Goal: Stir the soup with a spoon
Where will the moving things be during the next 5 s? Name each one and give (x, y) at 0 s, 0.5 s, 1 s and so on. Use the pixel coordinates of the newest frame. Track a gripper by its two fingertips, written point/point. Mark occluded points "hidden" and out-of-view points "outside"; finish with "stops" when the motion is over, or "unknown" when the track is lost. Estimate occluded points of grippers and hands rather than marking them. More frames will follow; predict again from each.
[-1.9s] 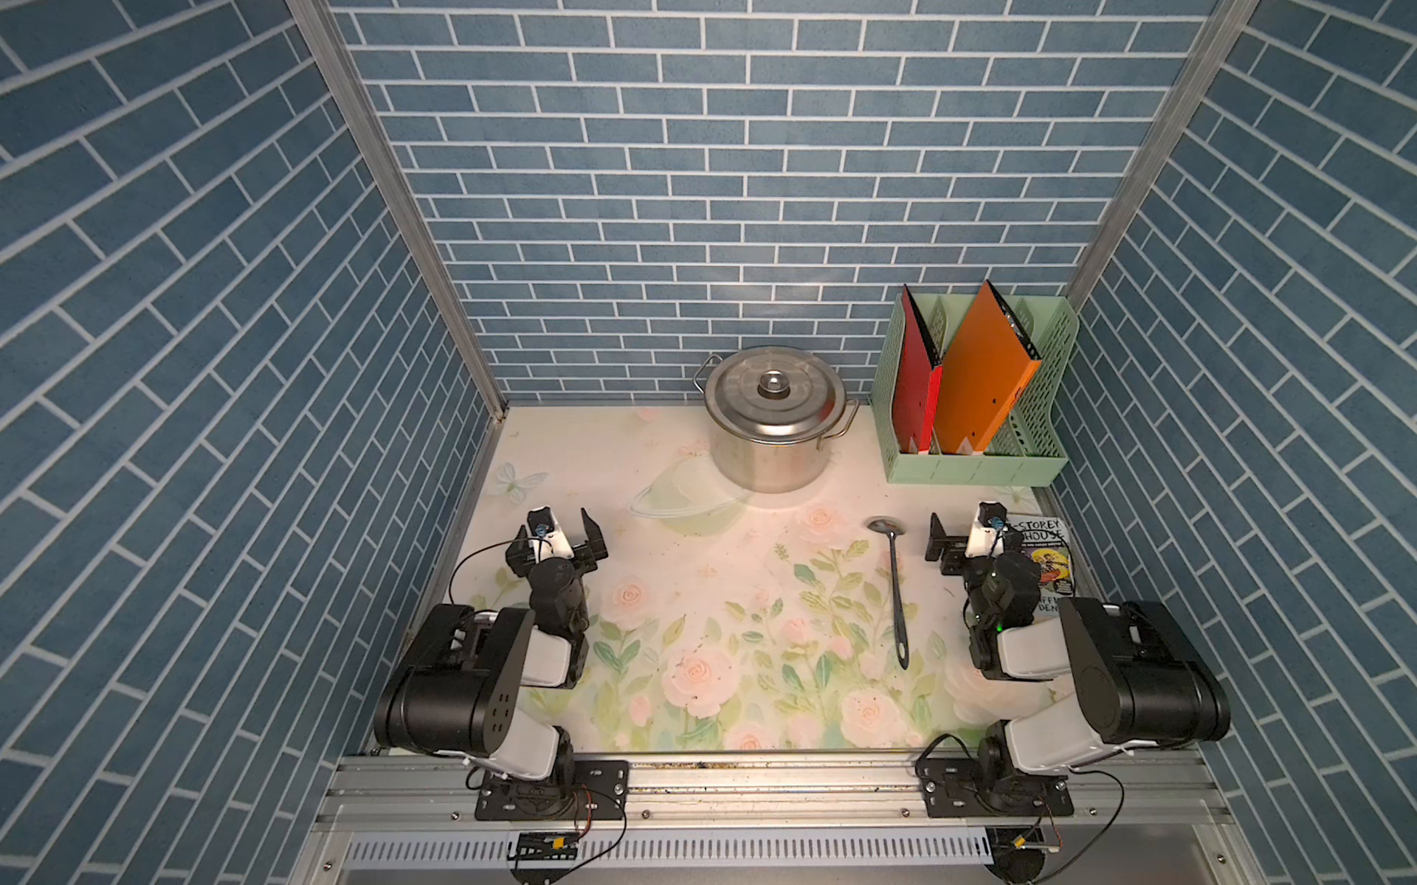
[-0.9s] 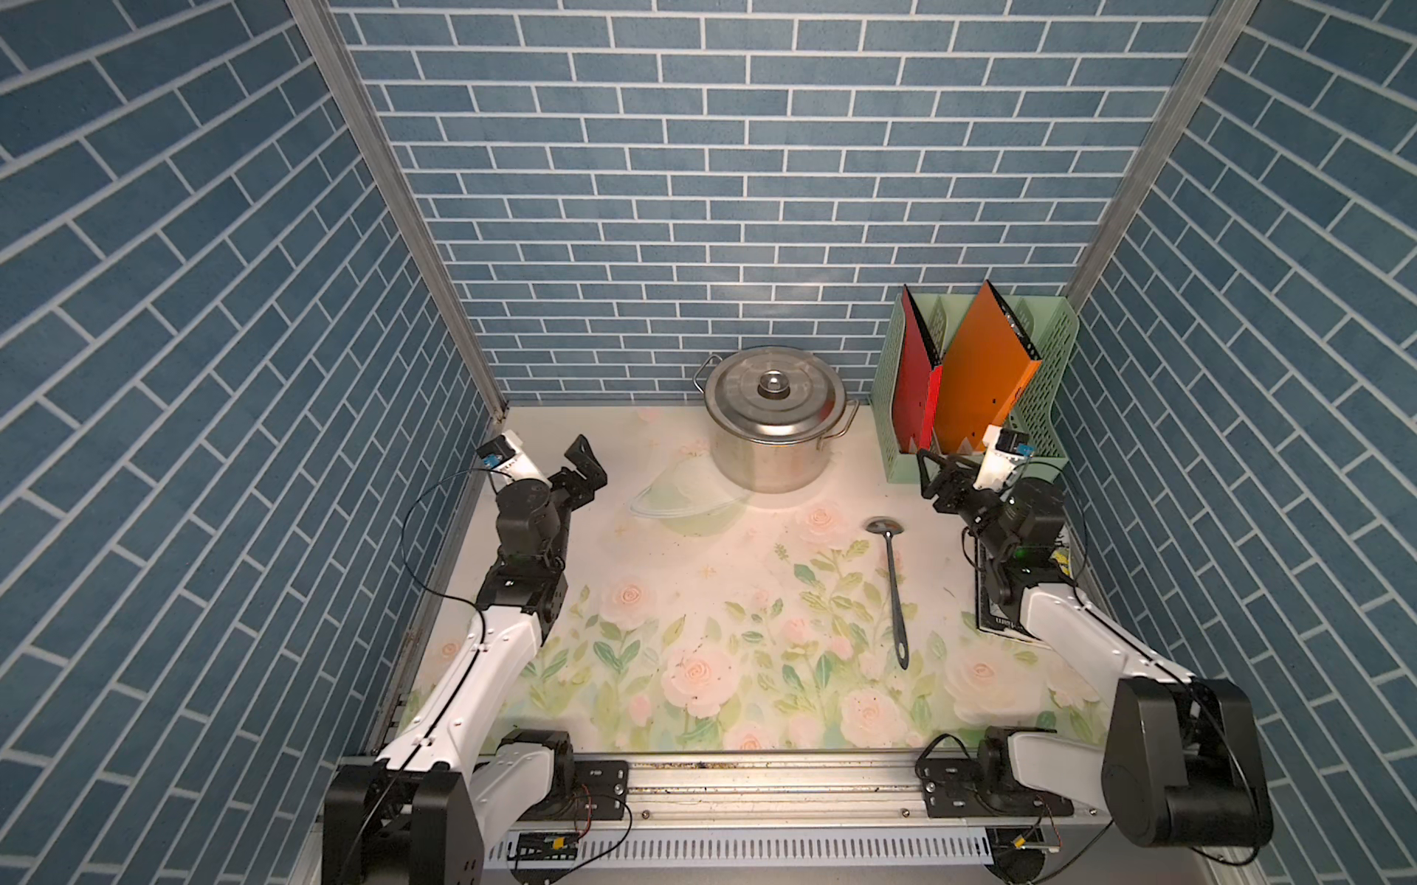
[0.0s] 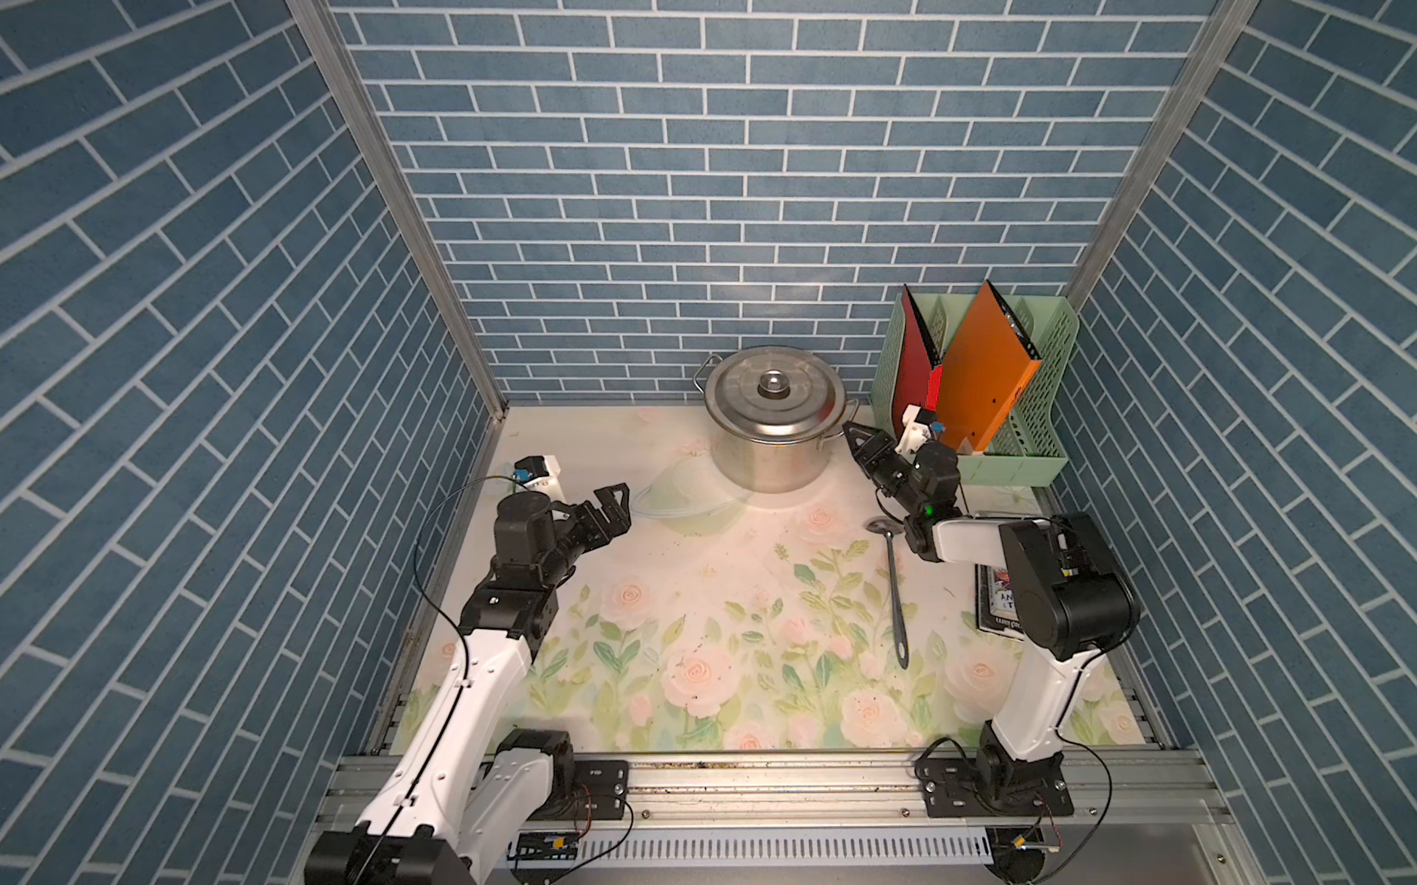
stainless steel pot: (775, 425) (775, 425) (775, 428) (777, 469) (777, 525) (784, 553) stops
round steel pot lid: (773, 392) (773, 392) (774, 395) (777, 437) (779, 498) (784, 531) stops
robot's left gripper: (578, 507)/(626, 488) (567, 505)/(618, 486) (560, 503)/(614, 485) (556, 486)/(614, 473) (607, 477)/(661, 479) (715, 503)/(769, 527) (751, 496)/(807, 524) (764, 506)/(812, 533) (763, 511)/(801, 531) stops
robot's right gripper: (844, 422)/(850, 431) (835, 420)/(837, 423) (833, 425)/(834, 428) (834, 477)/(836, 480) (850, 548)/(851, 551) (861, 577)/(862, 579) (865, 564)/(884, 579) (886, 571)/(917, 578) stops

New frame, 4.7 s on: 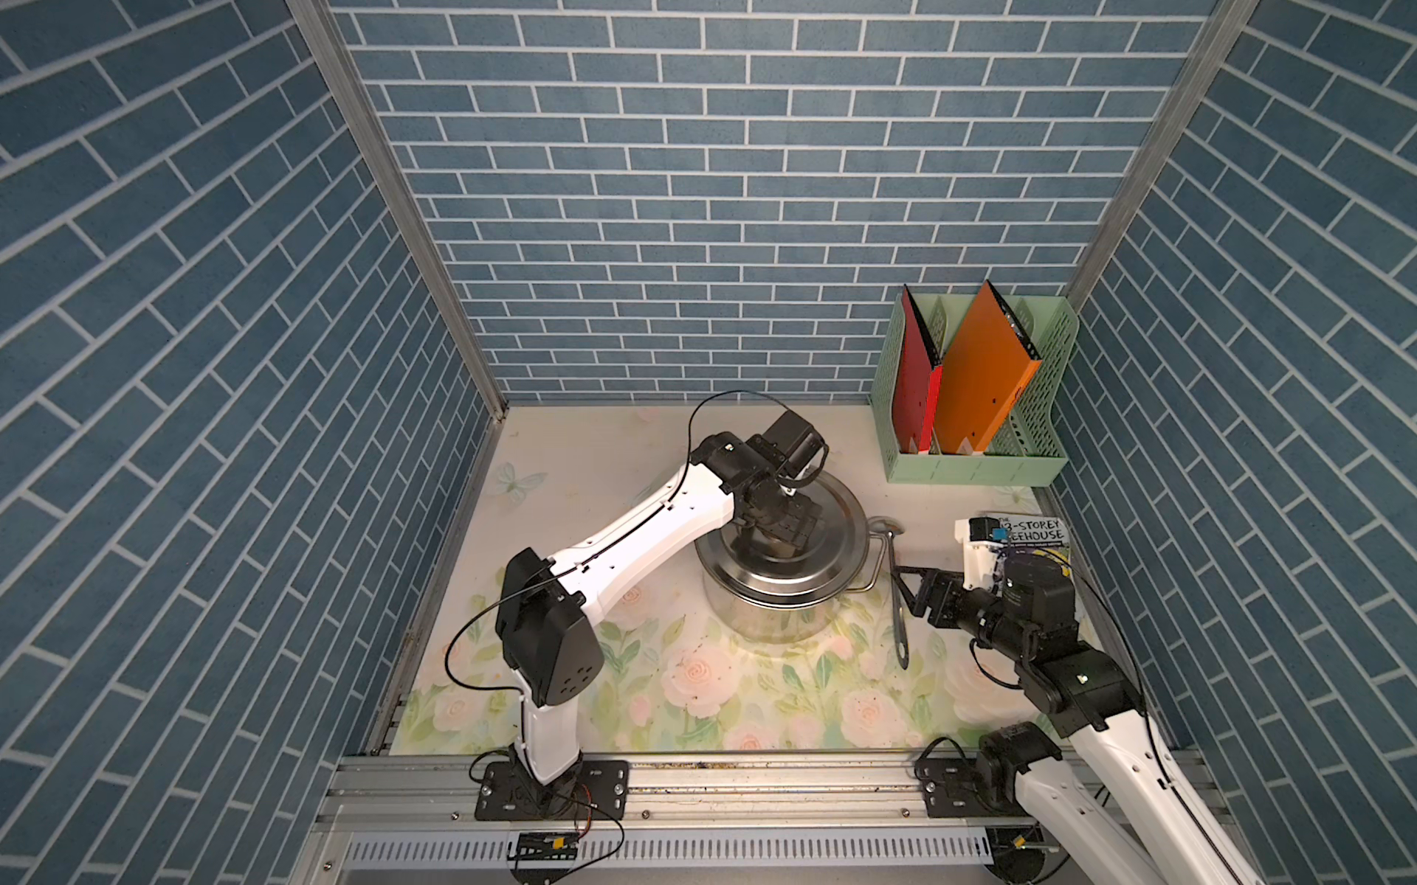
round steel pot lid: (782, 533) (782, 533) (782, 533) (784, 509) (692, 448) (618, 468) (576, 520) (584, 531) stops
robot's left gripper: (756, 507)/(803, 530) (762, 509)/(797, 527) (763, 509)/(796, 525) (764, 483)/(798, 499) (684, 430)/(722, 437) (539, 469)/(575, 459) (554, 517)/(585, 504) (571, 528)/(601, 516) (571, 533)/(601, 522) (551, 504)/(603, 484) (601, 458)/(661, 460)
robot's right gripper: (893, 571)/(924, 574) (893, 573)/(924, 577) (894, 572)/(926, 576) (896, 571)/(927, 575) (896, 571)/(927, 575) (896, 571)/(927, 575) (899, 574)/(930, 577) (901, 576)/(933, 579) (902, 576)/(934, 579) (906, 580)/(941, 587) (886, 595)/(914, 604)

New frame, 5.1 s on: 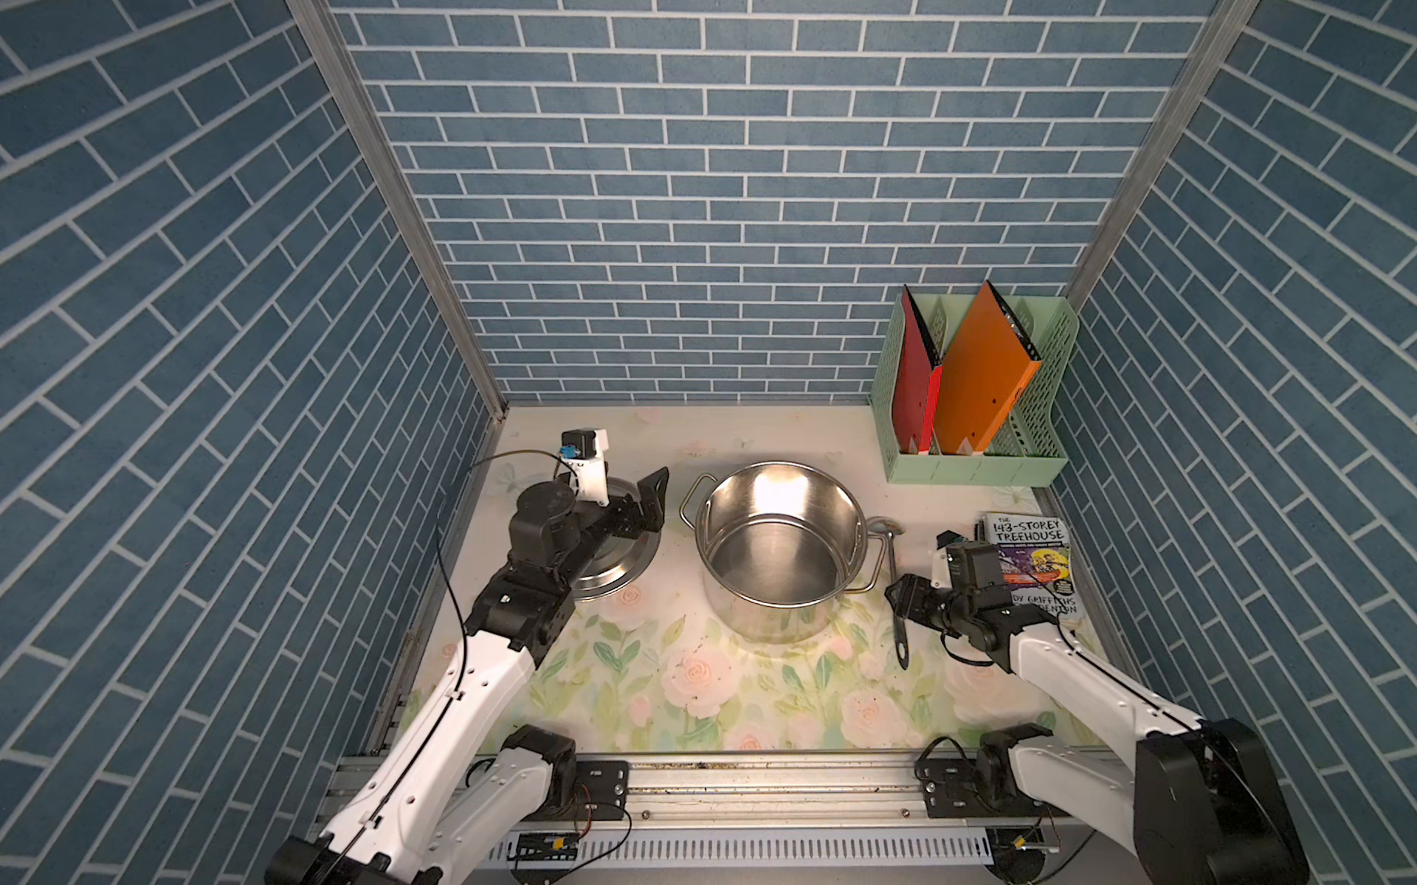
metal ladle with dark handle: (892, 584) (892, 584) (892, 584) (917, 562) (935, 536) (887, 529) (850, 534) (839, 516) (805, 485) (774, 499) (779, 508)
robot's left gripper: (608, 465)/(666, 471) (651, 472)/(702, 503) (699, 492)/(740, 541) (746, 496)/(781, 560) (838, 556)/(836, 616) (884, 604)/(872, 629) (879, 612)/(876, 617) (878, 590)/(877, 593) (849, 471)/(852, 476) (790, 451)/(794, 454) (777, 461)/(780, 463)
robot's right gripper: (887, 591)/(913, 601) (882, 581)/(900, 588) (883, 577)/(890, 580) (904, 565)/(905, 566) (929, 523)/(929, 524) (868, 513)/(867, 514) (834, 521)/(834, 522) (838, 513)/(833, 528) (889, 539)/(892, 530) (902, 533)/(930, 524) (896, 536)/(926, 528)

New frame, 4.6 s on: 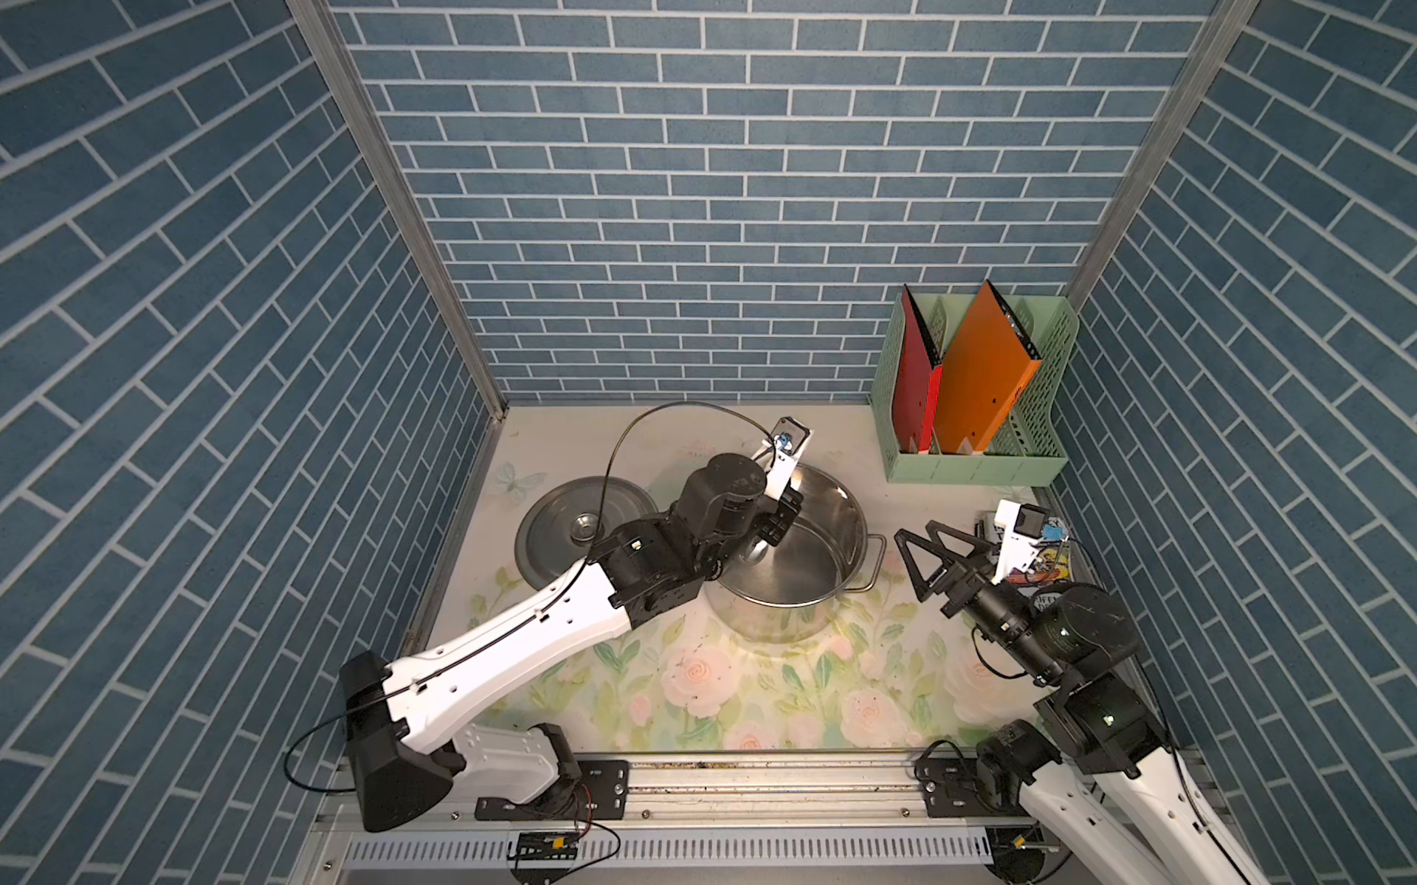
metal ladle with dark handle: (770, 504) (781, 509) (810, 517) (818, 552) (779, 560) (762, 534) (802, 542) (834, 570) (768, 573) (737, 540) (783, 523)
robot's left gripper: (785, 462)/(788, 465) (785, 462)/(788, 465) (840, 453)/(843, 456) (868, 499)/(871, 502) (808, 515)/(811, 518) (772, 473)/(775, 475) (844, 461)/(847, 463) (880, 527)/(883, 531) (798, 527)/(801, 530) (754, 469)/(757, 471) (803, 452)/(806, 454)

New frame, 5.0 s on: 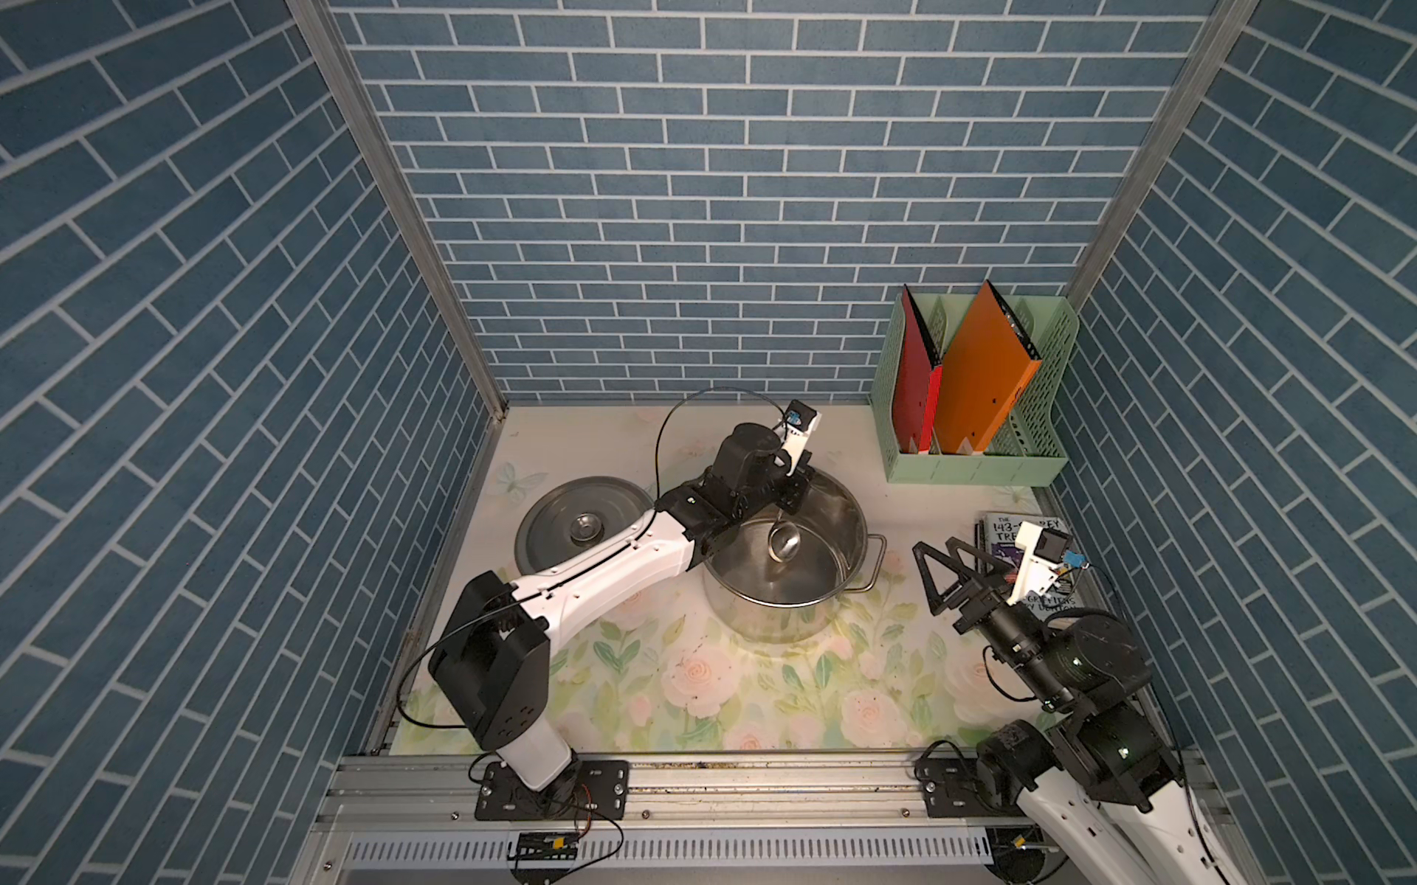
metal ladle with dark handle: (786, 522) (767, 537) (749, 553) (745, 549) (775, 530) (819, 549) (789, 572) (747, 555) (762, 529) (811, 537) (807, 561)
robot's left gripper: (806, 454)/(809, 456) (862, 489)/(866, 492) (807, 517)/(810, 520) (744, 483)/(748, 485) (789, 458)/(792, 459) (852, 484)/(855, 486) (828, 533)/(831, 536) (740, 494)/(743, 496) (780, 457)/(784, 459) (835, 468)/(838, 471) (837, 509)/(840, 512)

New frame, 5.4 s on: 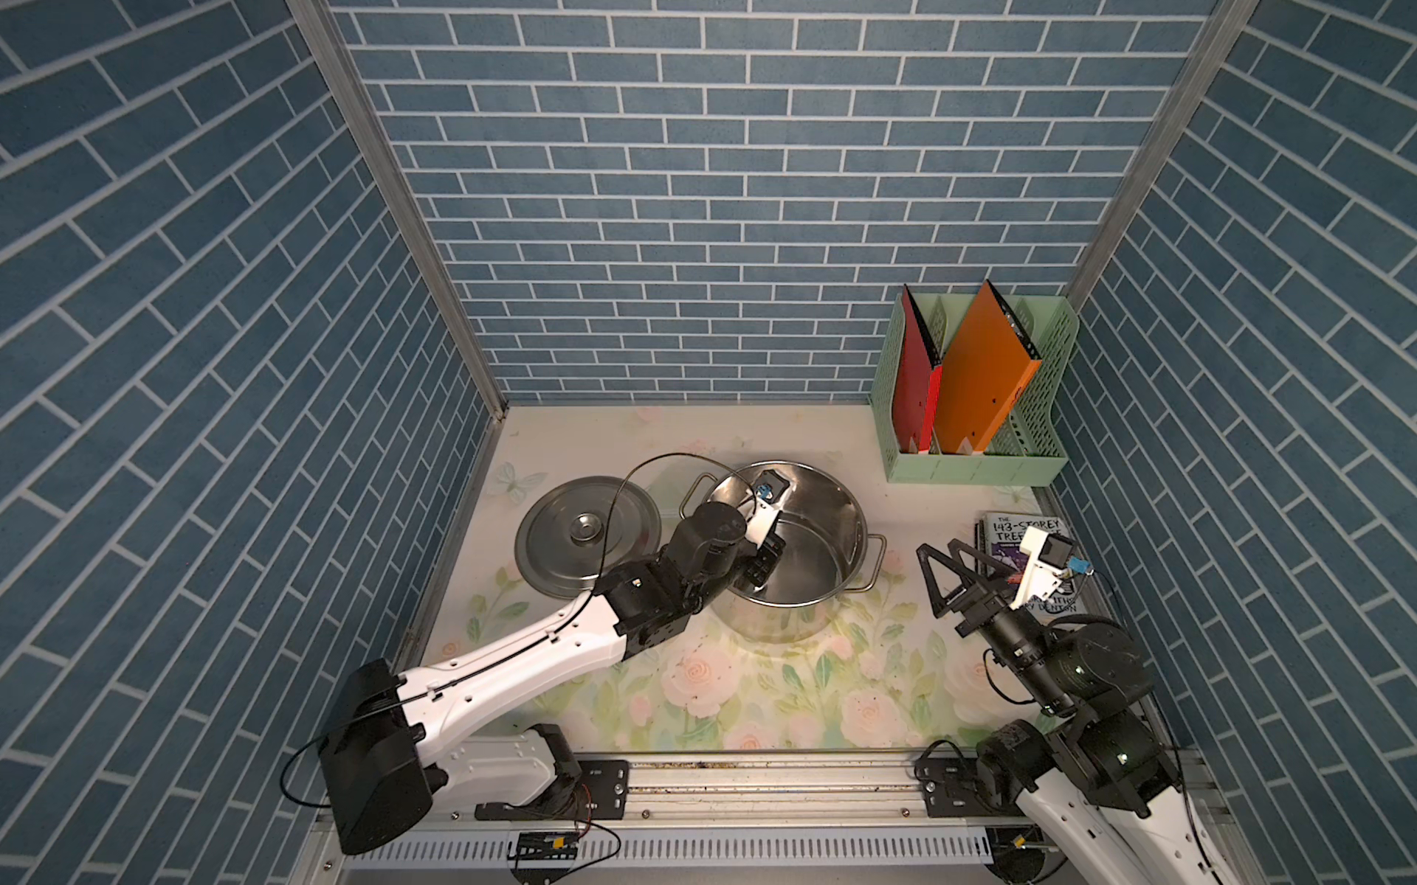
metal ladle with dark handle: (755, 571) (746, 536) (794, 524) (829, 554) (792, 580) (741, 561) (777, 547) (804, 541) (772, 554) (741, 565) (733, 549)
robot's left gripper: (776, 511)/(779, 514) (745, 479)/(748, 480) (811, 444)/(815, 446) (879, 497)/(882, 500) (827, 528)/(831, 530) (753, 499)/(756, 501) (781, 473)/(785, 474) (853, 487)/(856, 489) (841, 534)/(844, 537) (757, 502)/(760, 504) (767, 468)/(771, 470)

